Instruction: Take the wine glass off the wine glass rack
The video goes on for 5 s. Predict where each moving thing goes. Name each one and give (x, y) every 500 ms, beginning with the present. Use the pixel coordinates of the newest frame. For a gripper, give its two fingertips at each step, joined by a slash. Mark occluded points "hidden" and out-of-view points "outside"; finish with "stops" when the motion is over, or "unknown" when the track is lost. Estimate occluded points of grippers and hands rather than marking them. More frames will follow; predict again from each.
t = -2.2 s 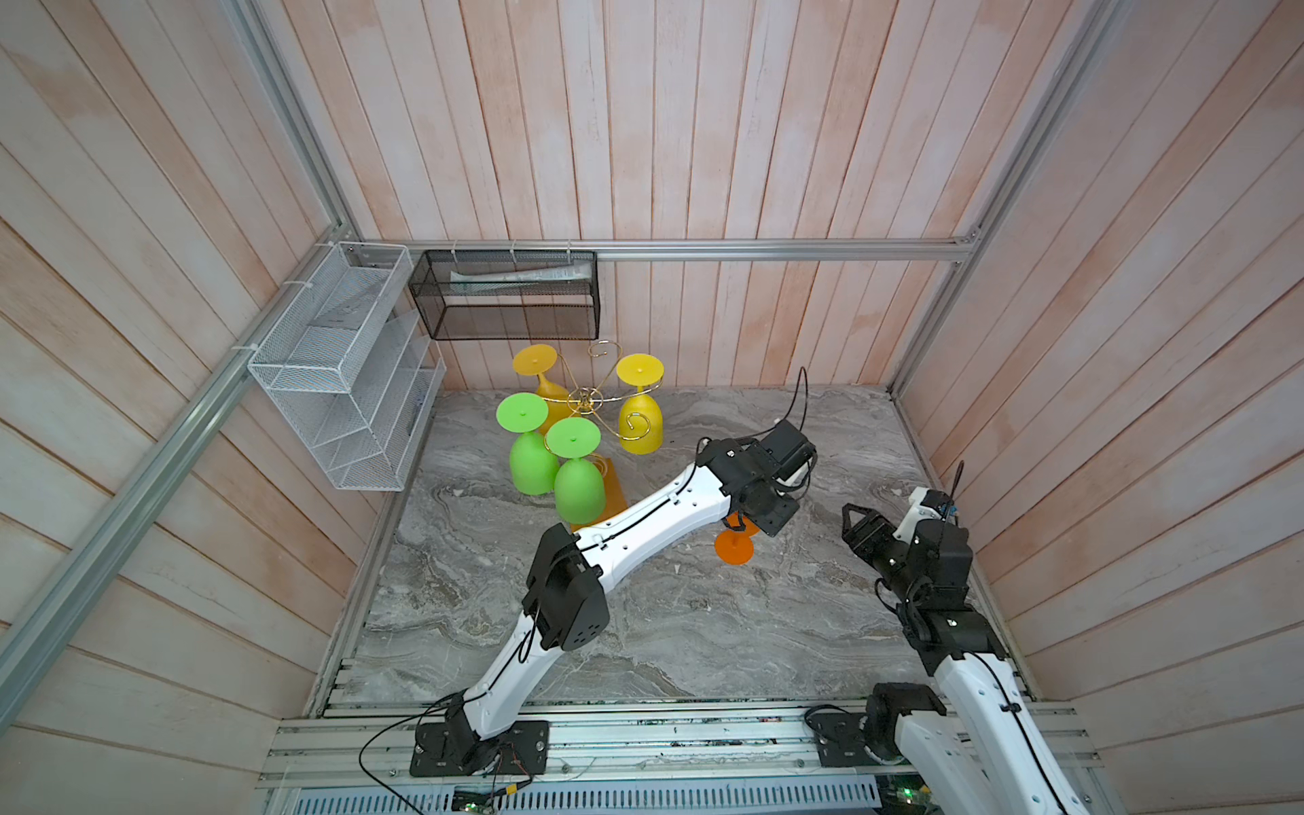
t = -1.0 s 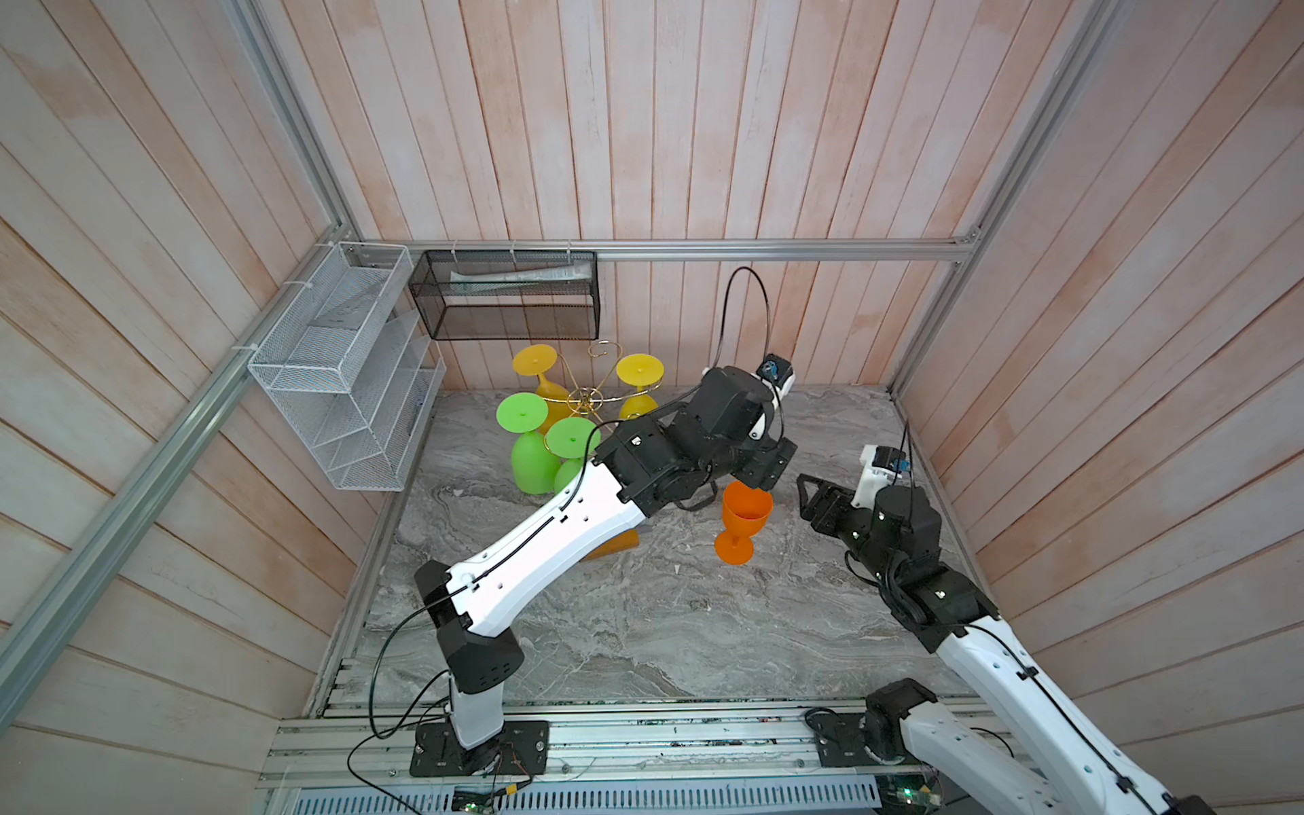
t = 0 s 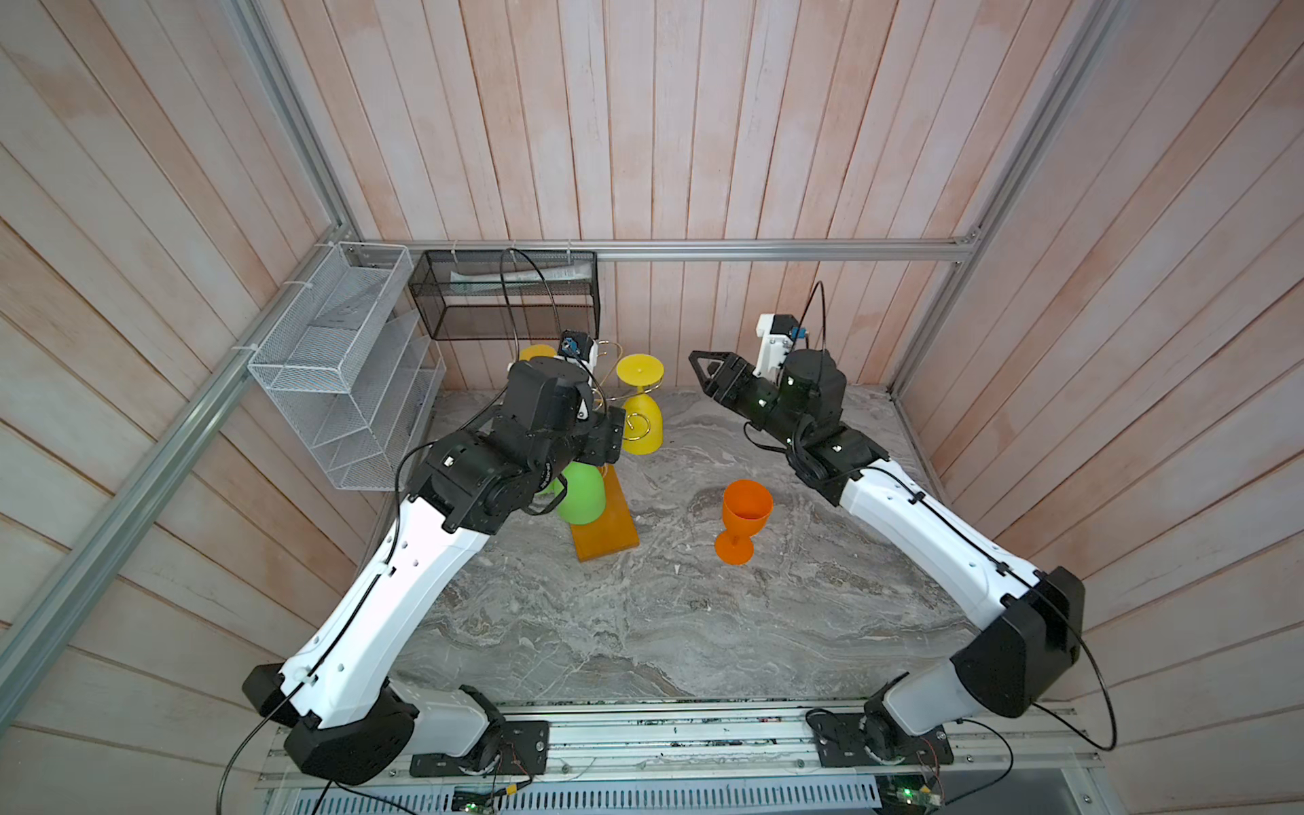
yellow wine glass: (640, 407) (640, 407) (640, 406) (641, 404) (646, 400) (652, 395) (656, 394) (656, 403) (642, 394) (638, 382) (657, 366)
robot's right gripper: (692, 355)/(708, 365) (669, 343)/(677, 356) (660, 351)/(665, 360) (654, 353)/(657, 358) (648, 360)/(650, 363) (650, 362)/(651, 363) (661, 358)/(661, 359) (659, 370)/(659, 370) (646, 361)/(646, 362) (637, 346)/(637, 346) (658, 331)/(659, 331)

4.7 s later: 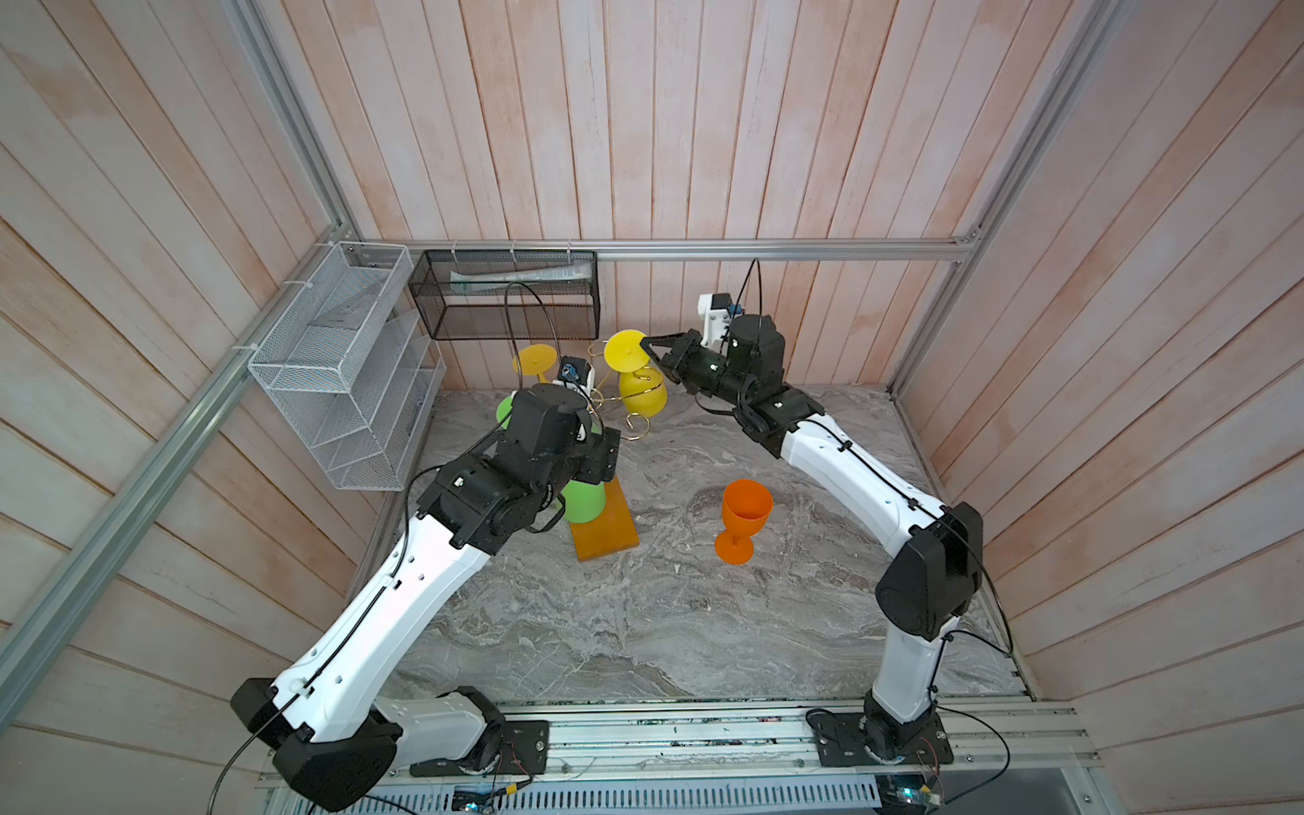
yellow wine glass: (638, 377) (666, 361) (719, 365) (753, 390) (735, 427) (705, 465) (689, 495) (682, 512) (681, 520) stops
robot's left gripper: (562, 423)/(613, 434) (562, 423)/(613, 434) (564, 424)/(615, 435) (564, 428)/(616, 437) (573, 450)/(625, 457) (582, 494)/(628, 492) (588, 524)/(623, 509) (604, 547)/(632, 526) (616, 580)/(643, 554) (611, 584)/(626, 561) (614, 586)/(627, 562)
robot's right gripper: (641, 341)/(641, 342) (671, 325)/(672, 326) (729, 333)/(729, 333) (766, 361)/(766, 362) (729, 416)/(730, 416) (675, 484)/(676, 483) (649, 542)/(650, 541) (641, 573)/(642, 572) stops

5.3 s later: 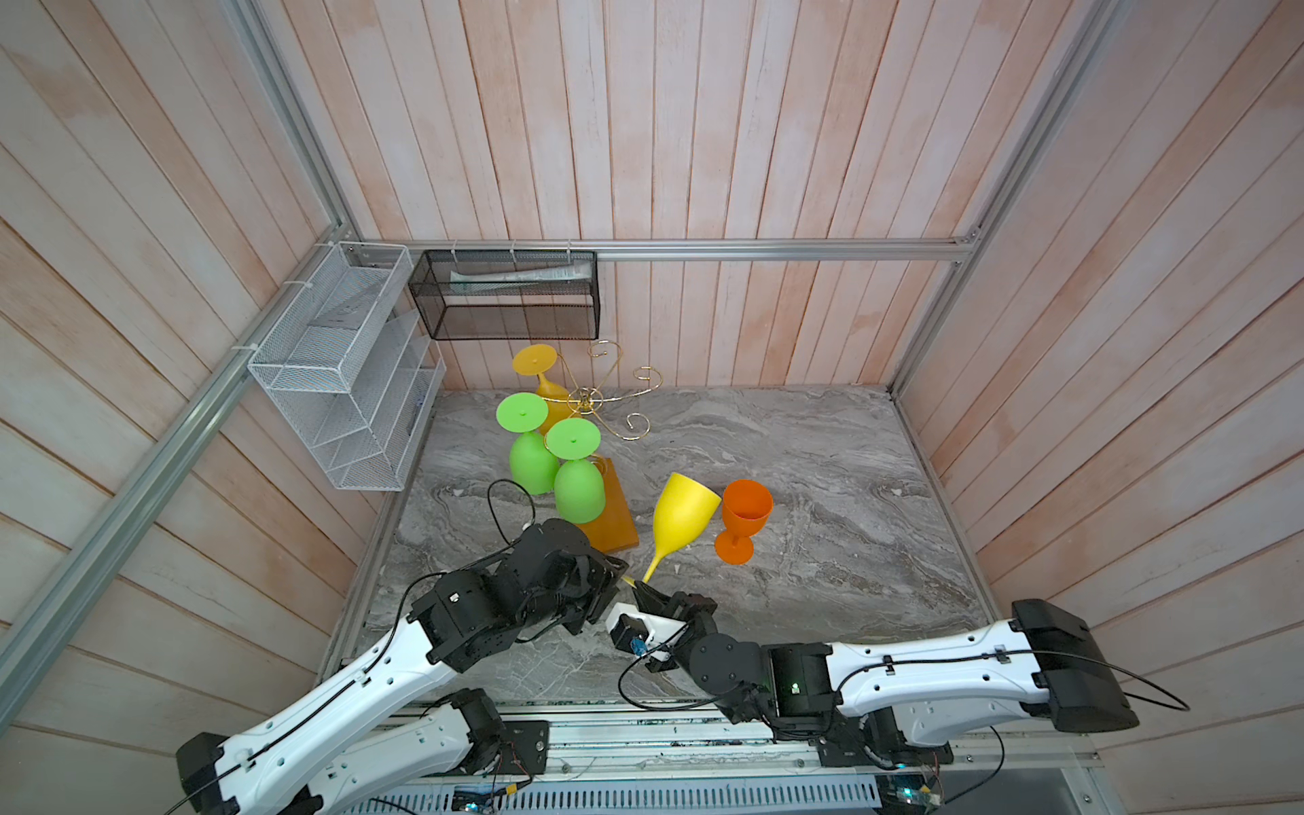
yellow wine glass: (674, 526) (668, 532) (668, 535) (667, 543) (649, 574) (644, 579) (642, 570) (645, 563) (647, 565) (652, 562) (661, 557)
robot's left gripper: (616, 586)/(626, 565) (614, 590)/(619, 578) (615, 588)/(617, 584) (613, 586)/(613, 584) (590, 609)/(591, 608) (581, 608)/(582, 607) (581, 591)/(582, 590) (586, 582)/(587, 582) (588, 581)/(589, 580) (583, 585)/(595, 572) (570, 593)/(602, 562)
robot's right gripper: (635, 587)/(636, 586) (630, 595)/(631, 594) (625, 602)/(626, 601) (622, 610)/(629, 596) (646, 593)/(662, 569) (701, 516)/(718, 503) (670, 541)/(680, 530) (661, 556)/(670, 547) (655, 564)/(660, 558) stops

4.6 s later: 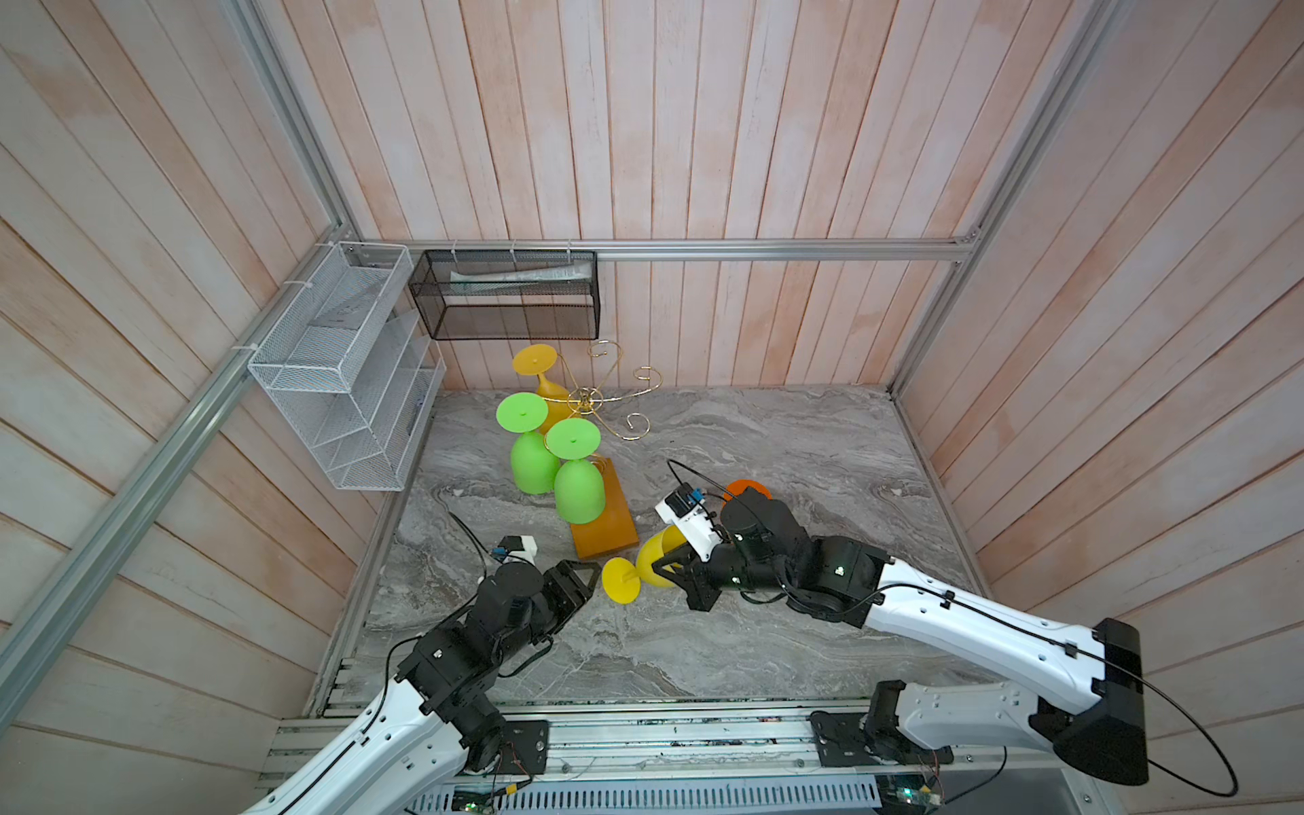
yellow wine glass: (654, 560) (662, 556) (670, 536) (686, 500) (708, 455) (725, 433) (722, 443) (720, 450) stops
robot's left gripper: (579, 588)/(598, 568) (569, 592)/(602, 561) (563, 584)/(599, 555) (562, 580)/(599, 554) (560, 580)/(598, 555) (562, 581)/(602, 556) (563, 579)/(604, 555) (563, 579)/(604, 555) (564, 578)/(605, 555) (563, 576)/(605, 553) (549, 583)/(592, 559)
robot's right gripper: (654, 567)/(655, 566) (659, 562)/(660, 561) (668, 541)/(669, 540) (682, 511)/(683, 511) (700, 443)/(701, 443) (716, 426)/(717, 426) (710, 445)/(711, 445) (704, 452)/(705, 452) (700, 449)/(704, 447) (693, 447)/(708, 440) (701, 422)/(725, 412)

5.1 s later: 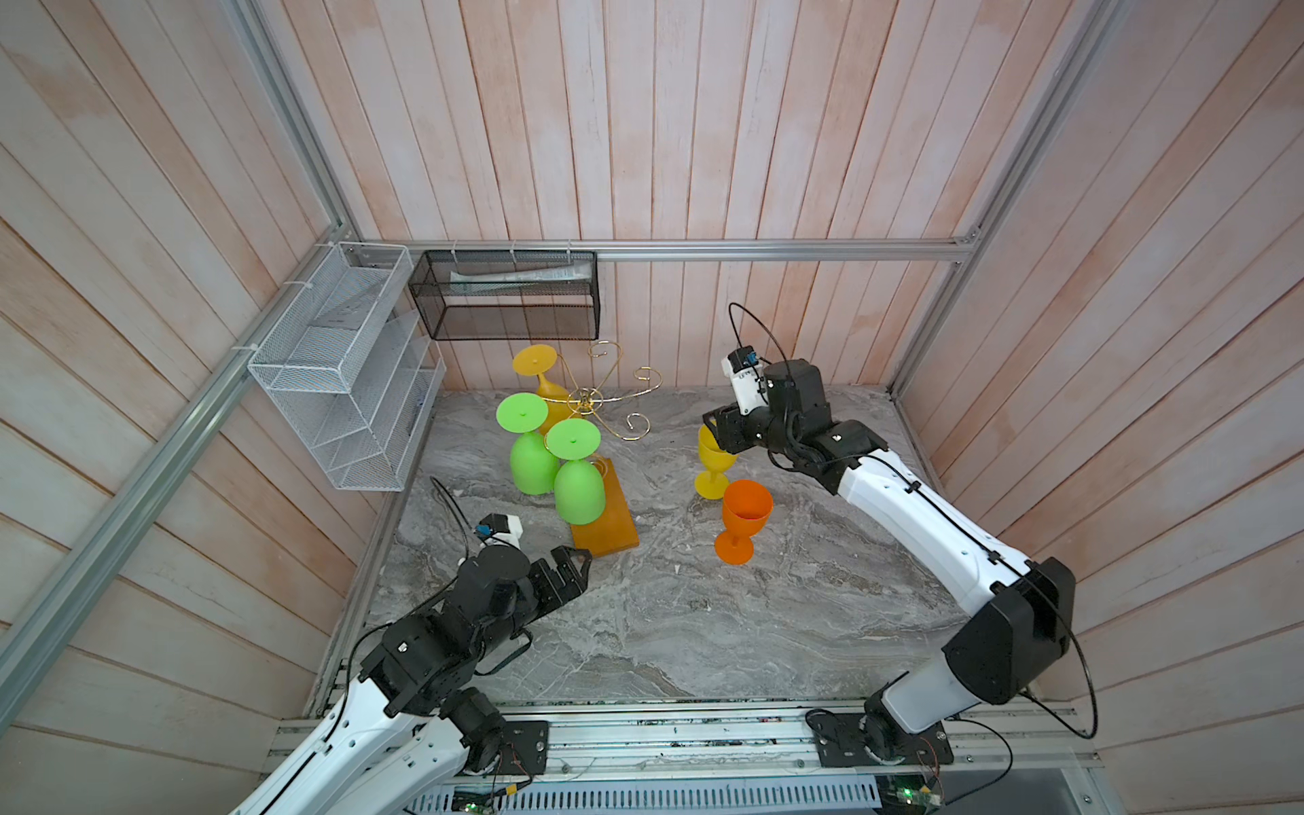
robot's left gripper: (545, 579)/(589, 555) (515, 504)/(561, 475) (480, 438)/(509, 403) (495, 442)/(510, 412) (505, 429)/(513, 407) (505, 418)/(510, 403) (502, 434)/(512, 414) (507, 428)/(514, 411) (515, 420)/(521, 406) (516, 416)/(519, 410) (515, 416)/(516, 415)
robot's right gripper: (703, 418)/(728, 409) (707, 412)/(732, 405) (693, 429)/(717, 418) (687, 429)/(709, 416) (676, 431)/(698, 418) stops

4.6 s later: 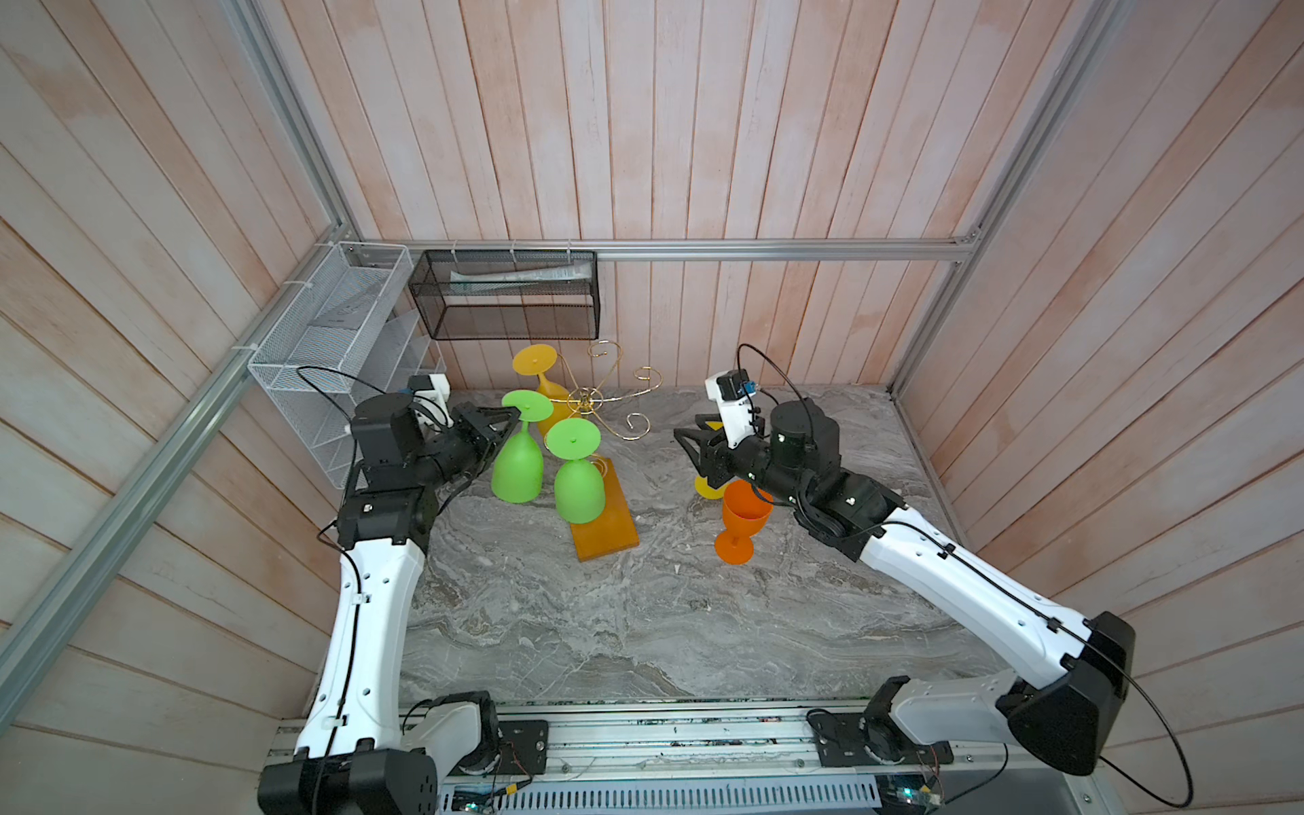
green wine glass: (522, 448) (517, 438) (513, 428) (510, 419) (519, 412) (528, 422) (530, 439) (527, 457) (524, 476) (533, 502) (547, 529)
robot's left gripper: (516, 415)/(518, 411) (515, 416)/(515, 415) (508, 407)/(508, 406) (501, 404)/(502, 403) (516, 394)/(517, 393) (519, 410)/(520, 409) (523, 423)/(523, 423) (513, 446)/(514, 445) (514, 471)/(514, 470) (518, 488)/(518, 488) (536, 527)/(536, 526)

